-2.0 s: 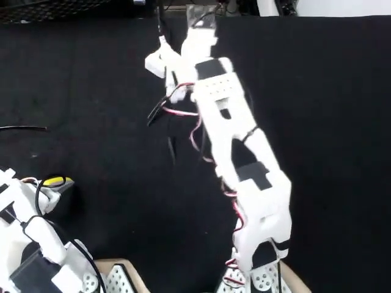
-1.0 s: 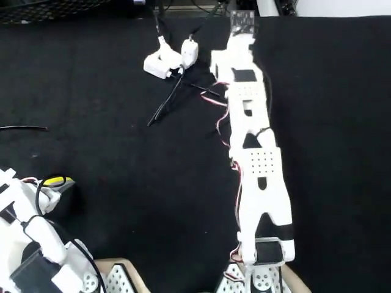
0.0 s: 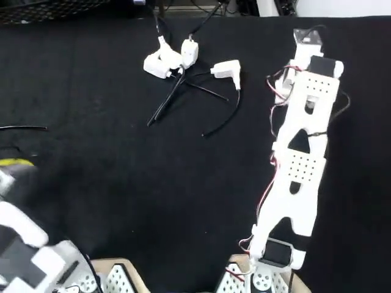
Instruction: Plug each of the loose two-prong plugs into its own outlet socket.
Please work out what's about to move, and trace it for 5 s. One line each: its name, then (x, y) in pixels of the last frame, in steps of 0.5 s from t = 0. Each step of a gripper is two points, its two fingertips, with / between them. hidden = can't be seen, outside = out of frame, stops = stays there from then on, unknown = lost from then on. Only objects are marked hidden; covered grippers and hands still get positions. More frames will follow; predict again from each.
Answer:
white outlet socket with black cord: hidden hidden hidden hidden hidden hidden hidden hidden (114, 173) (134, 196) (142, 201)
white plug with black cord: (22, 128) (22, 128) (22, 128) (21, 132) (20, 137) (22, 140) (23, 144) stops
left gripper: (34, 165)/(30, 170) outside outside outside outside outside outside outside (130, 170)/(111, 170) (153, 207)/(128, 197) (179, 223)/(133, 203)
right gripper: (285, 87)/(300, 91) (275, 132)/(287, 133) (267, 171)/(276, 169) (259, 176)/(268, 173) (251, 176)/(260, 174) (252, 173)/(261, 171) (252, 170)/(261, 168) (253, 173)/(262, 171) stops

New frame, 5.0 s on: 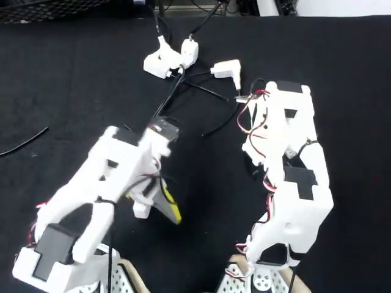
white outlet socket with black cord: (142, 201) (142, 200) (142, 200) (142, 200) (142, 200) (142, 200) (142, 200) (142, 200) (149, 199) (162, 197) (174, 195)
white plug with black cord: (23, 144) hidden (23, 144) (23, 144) (23, 144) hidden (11, 157) (20, 166) (25, 173) stops
left gripper: (179, 223)/(133, 203) (68, 126)/(38, 142) (17, 163)/(0, 178) (18, 151)/(1, 166) (20, 140)/(1, 154) outside (6, 141)/(1, 146) (22, 152)/(11, 159) (32, 161)/(18, 169) (31, 163)/(17, 170) (30, 166)/(17, 171)
right gripper: (252, 176)/(261, 173) (224, 180)/(233, 176) (153, 181)/(161, 172) (152, 182)/(163, 171) (151, 183)/(165, 171) (151, 182)/(166, 170) (152, 182)/(163, 172) (149, 180)/(157, 174) (157, 183)/(163, 178) (172, 190)/(178, 185) (188, 197)/(194, 192)

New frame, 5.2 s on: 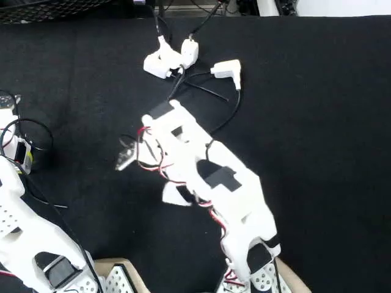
white outlet socket with black cord: (179, 195) (178, 187) (178, 178) (177, 173) stops
white plug with black cord: (22, 174) (21, 171) (20, 168) (23, 165) (28, 152) (25, 143) (24, 145) (24, 143) hidden hidden hidden
left gripper: (29, 167)/(17, 172) (28, 163)/(15, 169) (26, 160)/(14, 167) (31, 155)/(16, 163) (41, 140)/(21, 146) (37, 129)/(19, 137) (35, 139)/(20, 144) (35, 131)/(20, 137) (32, 118)/(19, 123) (40, 98)/(27, 104) (48, 79)/(35, 84)
right gripper: (194, 200)/(200, 195) (211, 184)/(218, 180) (228, 168)/(236, 164) (237, 168)/(245, 165) (227, 183)/(236, 179) (222, 189)/(232, 184) (222, 189)/(232, 184) (222, 189)/(232, 184) (221, 188)/(230, 183) (212, 183)/(222, 178) (204, 177)/(213, 172)

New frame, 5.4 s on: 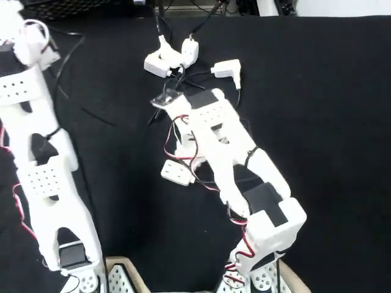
white plug with black cord: (61, 82) (79, 79) (120, 109) (169, 133) (168, 132) (168, 130) (170, 131) (175, 132) (180, 133) stops
left gripper: (54, 63)/(42, 68) (79, 58)/(67, 63) (133, 89)/(119, 92) (183, 122)/(168, 122) (181, 120)/(167, 120) (180, 118)/(165, 118) (183, 120)/(168, 120) (189, 121)/(173, 121) (195, 121)/(179, 121) stops
right gripper: (197, 173)/(206, 167) (166, 129)/(177, 122) (171, 130)/(183, 129) (172, 139)/(186, 134) (170, 138)/(180, 135) (167, 137)/(173, 136) (169, 138)/(177, 135) (175, 140)/(186, 134) (180, 139)/(191, 133) (178, 139)/(187, 134) (176, 138)/(183, 135)

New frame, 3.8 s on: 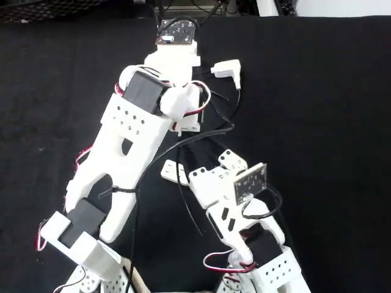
right gripper: (181, 139)/(193, 132) (179, 139)/(189, 133) (177, 138)/(185, 134) (175, 138)/(180, 136) (185, 136)/(199, 129) (186, 136)/(200, 127) (184, 138)/(196, 131) (181, 140)/(191, 134) (177, 140)/(185, 136) (174, 141)/(180, 138) (178, 140)/(186, 134)

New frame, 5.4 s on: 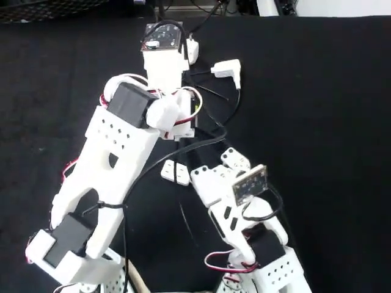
white plug with black cord: (177, 136) (177, 132) (180, 135) (181, 136) (182, 135) (183, 135) (184, 136) (185, 132) (154, 118) (174, 125) (228, 134)
left gripper: (190, 124)/(174, 124) (188, 120)/(173, 120) (194, 123)/(177, 123) (194, 124)/(178, 124) (194, 123)/(177, 123) (194, 124)/(177, 124) (195, 125)/(178, 125) (198, 120)/(181, 120) (163, 106)/(148, 108) (183, 116)/(168, 115) (230, 135)/(216, 128)
right gripper: (184, 137)/(196, 128) (179, 143)/(185, 138) (177, 143)/(183, 140) (181, 139)/(189, 135) (186, 136)/(196, 129) (189, 134)/(201, 126) (190, 134)/(203, 126) (195, 134)/(206, 126) (194, 141)/(204, 136) (212, 146)/(241, 137) (289, 124)/(306, 122)

